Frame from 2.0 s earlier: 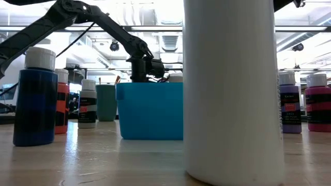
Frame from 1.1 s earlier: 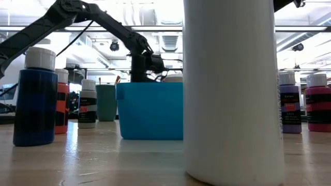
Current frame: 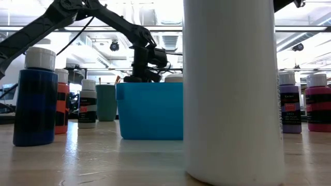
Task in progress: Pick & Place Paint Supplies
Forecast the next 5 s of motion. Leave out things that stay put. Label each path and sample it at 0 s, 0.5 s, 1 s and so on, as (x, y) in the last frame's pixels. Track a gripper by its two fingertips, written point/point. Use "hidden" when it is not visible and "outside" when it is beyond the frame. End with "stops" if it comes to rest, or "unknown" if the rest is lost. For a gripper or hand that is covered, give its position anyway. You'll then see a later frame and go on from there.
robot's left gripper: (136, 102)/(136, 102) (136, 102)/(136, 102) (138, 97)/(138, 97) (139, 96)/(139, 96) (141, 96)/(141, 96) (143, 96)/(143, 96) (144, 95)/(144, 95) (143, 95)/(143, 95) (145, 94)/(145, 94) stops
robot's right gripper: (215, 44)/(218, 46) (205, 58)/(207, 60) (180, 76)/(184, 78) (165, 95)/(170, 96) (161, 102)/(166, 102) (164, 107)/(169, 107) (163, 110)/(168, 110) (157, 111)/(162, 112) (159, 115)/(163, 114) (161, 115)/(162, 115) (163, 116)/(163, 116)

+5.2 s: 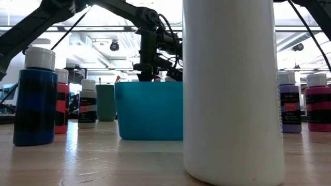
black-handled paintbrush: hidden hidden (171, 47) (176, 19) (178, 2) (176, 2) (176, 3) (174, 6) (172, 10) (127, 24) (112, 49)
robot's left gripper: (146, 94)/(145, 94) (147, 79)/(146, 80) (143, 38)/(145, 37) (147, 9)/(148, 2) outside outside outside outside outside (133, 12)/(134, 11) (117, 35)/(118, 34)
robot's right gripper: (163, 117)/(163, 117) (164, 109)/(164, 109) (168, 75)/(168, 75) (180, 19)/(180, 19) (176, 15)/(176, 15) (177, 13)/(177, 13) (177, 14)/(177, 14) (177, 14)/(177, 14) (185, 12)/(186, 16) (207, 31)/(211, 36) (204, 37)/(208, 41)

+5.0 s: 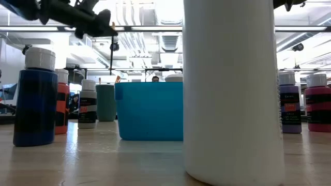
black-handled paintbrush: (112, 49) (109, 67) (108, 83) (109, 94) (110, 97) stops
robot's left gripper: (117, 35)/(118, 34) (113, 56)/(114, 56) (113, 67)/(113, 67) (114, 80)/(115, 79) (113, 82)/(116, 82) (114, 64)/(118, 62) (128, 41)/(129, 39) (143, 56)/(144, 55) (140, 85)/(139, 85) (137, 98)/(135, 100) (138, 106)/(135, 107)
robot's right gripper: (204, 37)/(208, 41) (204, 36)/(208, 39) (204, 36)/(208, 39) (204, 36)/(208, 40) (204, 37)/(208, 40) (204, 37)/(208, 40) (204, 36)/(208, 40) (204, 37)/(208, 40) (204, 38)/(208, 40) (205, 38)/(208, 41) (206, 44)/(210, 46)

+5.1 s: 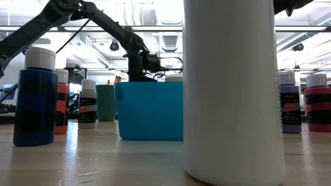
robot's left gripper: (138, 108)/(135, 109) (137, 113)/(135, 114) (136, 119)/(134, 119) (134, 120)/(133, 120) (134, 120)/(134, 120) (133, 120)/(133, 120) (134, 119)/(132, 120) (138, 118)/(134, 120) (142, 119)/(139, 121) (137, 121)/(136, 121) (128, 119)/(128, 119)

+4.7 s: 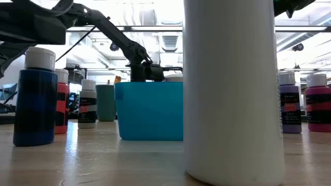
thin black paintbrush: hidden hidden hidden (146, 52) (154, 24) hidden hidden hidden hidden hidden (168, 2)
robot's left gripper: (133, 122)/(133, 122) (128, 114)/(128, 114) (132, 92)/(132, 92) (135, 57)/(135, 57) (148, 17)/(148, 17) outside outside outside stops
robot's right gripper: (207, 48)/(210, 50) (208, 48)/(210, 50) (208, 48)/(210, 49) (203, 39)/(206, 43) (204, 10)/(203, 16) (197, 11)/(194, 21) outside/(187, 11) (181, 1)/(177, 12) outside/(168, 6) outside/(168, 3) (167, 2)/(167, 2)

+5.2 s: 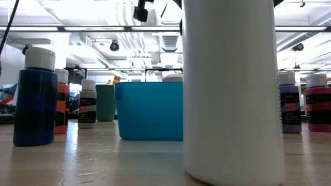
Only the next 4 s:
thin black paintbrush: (168, 2) (170, 2) (170, 2) (170, 9) (169, 12) (168, 13) stops
robot's left gripper: outside outside (118, 1)/outside (146, 24)/(149, 19) (167, 18)/(170, 12) (163, 11)/(165, 2) (170, 11)/(172, 1) (173, 10)/(174, 3) (173, 8)/(173, 7)

